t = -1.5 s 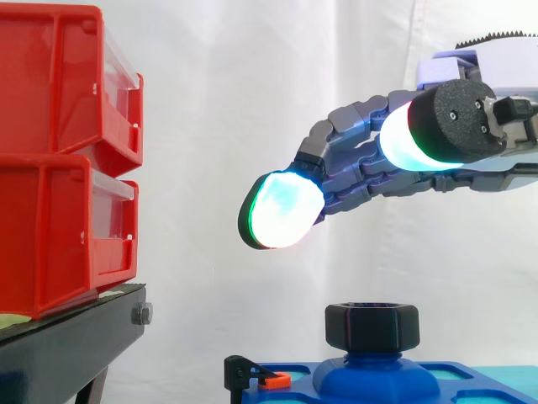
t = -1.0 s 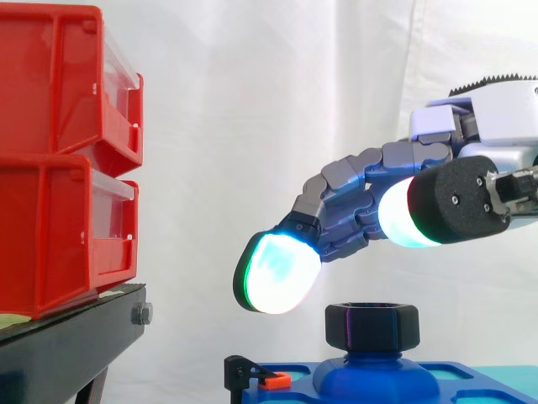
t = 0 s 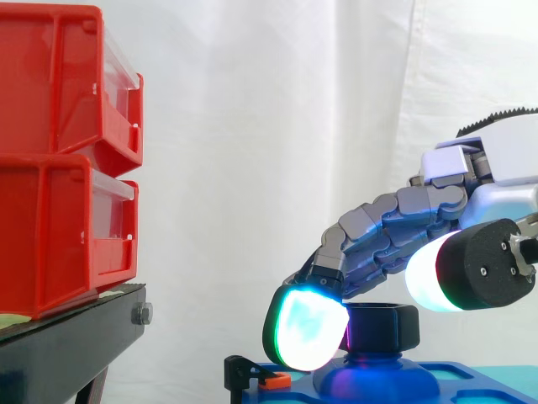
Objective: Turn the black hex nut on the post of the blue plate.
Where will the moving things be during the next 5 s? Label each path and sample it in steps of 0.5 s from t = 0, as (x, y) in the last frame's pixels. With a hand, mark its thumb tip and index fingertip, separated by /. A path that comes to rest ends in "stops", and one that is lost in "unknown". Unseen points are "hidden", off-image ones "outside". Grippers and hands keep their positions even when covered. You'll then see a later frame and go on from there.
five-fingered robot hand: (410, 279)/(300, 364) (411, 267)/(302, 349) (411, 255)/(305, 333) (410, 243)/(307, 317) (417, 242)/(311, 311) (423, 240)/(318, 306) (418, 216)/(319, 284) (393, 169)/(286, 247) (400, 187)/(284, 278) (420, 214)/(304, 308) (422, 232)/(314, 320)

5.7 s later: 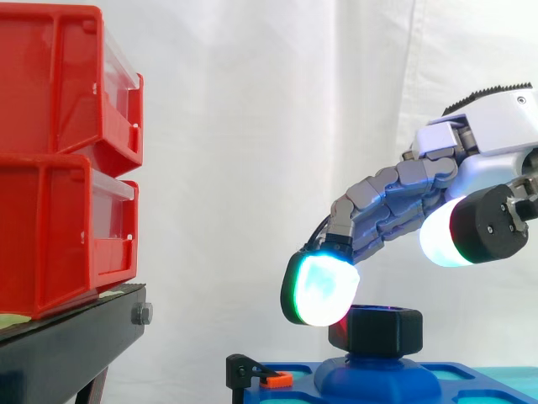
five-fingered robot hand: (425, 239)/(318, 320) (433, 241)/(323, 314) (443, 244)/(330, 311) (442, 228)/(347, 299) (411, 187)/(312, 265) (391, 194)/(286, 283) (390, 247)/(282, 340) (398, 267)/(292, 356) (405, 287)/(302, 373) (412, 289)/(308, 374) (419, 280)/(313, 365)

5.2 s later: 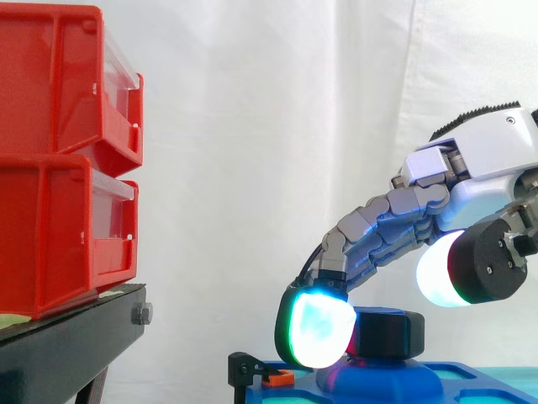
five-fingered robot hand: (421, 276)/(314, 362) (423, 268)/(312, 348) (425, 265)/(308, 336) (425, 254)/(311, 324) (423, 236)/(317, 309) (422, 217)/(323, 295) (408, 217)/(309, 299) (390, 221)/(289, 309) (392, 236)/(289, 327) (405, 258)/(302, 350) (415, 272)/(311, 365)

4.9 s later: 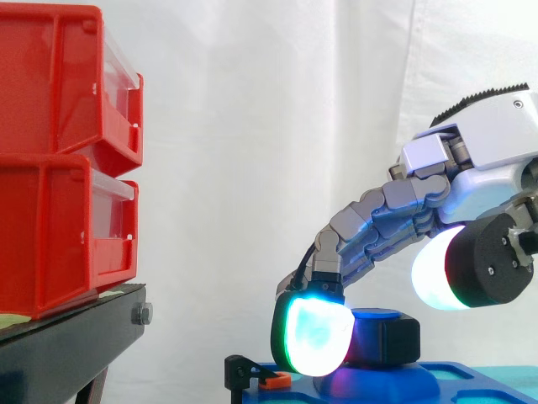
five-fingered robot hand: (416, 276)/(312, 369) (410, 258)/(309, 347) (405, 240)/(307, 324) (409, 237)/(313, 316) (424, 237)/(331, 314) (419, 210)/(327, 284) (382, 178)/(293, 277) (362, 180)/(286, 322) (396, 245)/(295, 338) (416, 284)/(302, 345) (416, 282)/(304, 336)

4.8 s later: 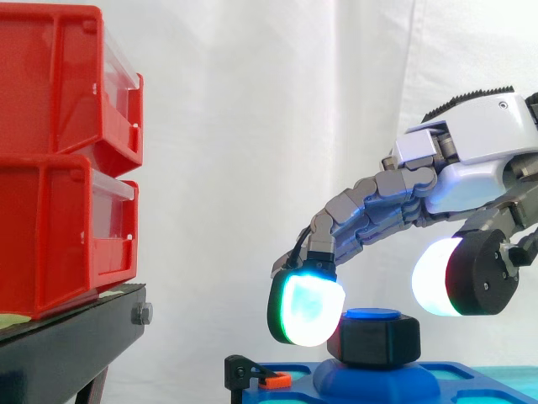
five-fingered robot hand: (417, 283)/(304, 340) (414, 282)/(303, 331) (414, 258)/(306, 315) (414, 234)/(310, 299) (399, 213)/(293, 285) (393, 223)/(281, 308) (395, 246)/(281, 345) (397, 251)/(286, 356) (403, 248)/(293, 353) (409, 240)/(298, 342) (416, 238)/(303, 334)

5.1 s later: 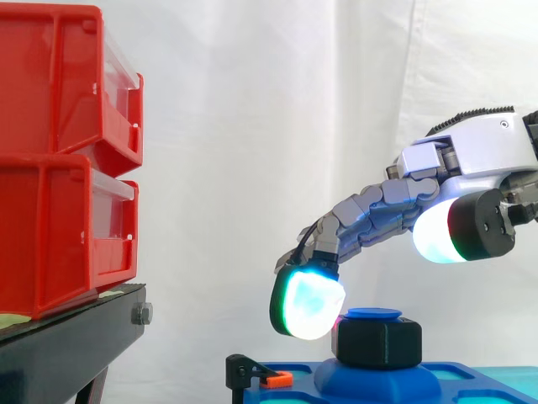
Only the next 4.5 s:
five-fingered robot hand: (418, 237)/(304, 333) (425, 242)/(311, 332) (413, 191)/(309, 296) (387, 192)/(282, 310) (405, 315)/(275, 364) (402, 355)/(278, 378) (399, 357)/(286, 374) (396, 356)/(294, 370) (388, 355)/(298, 369) (390, 357)/(298, 369)

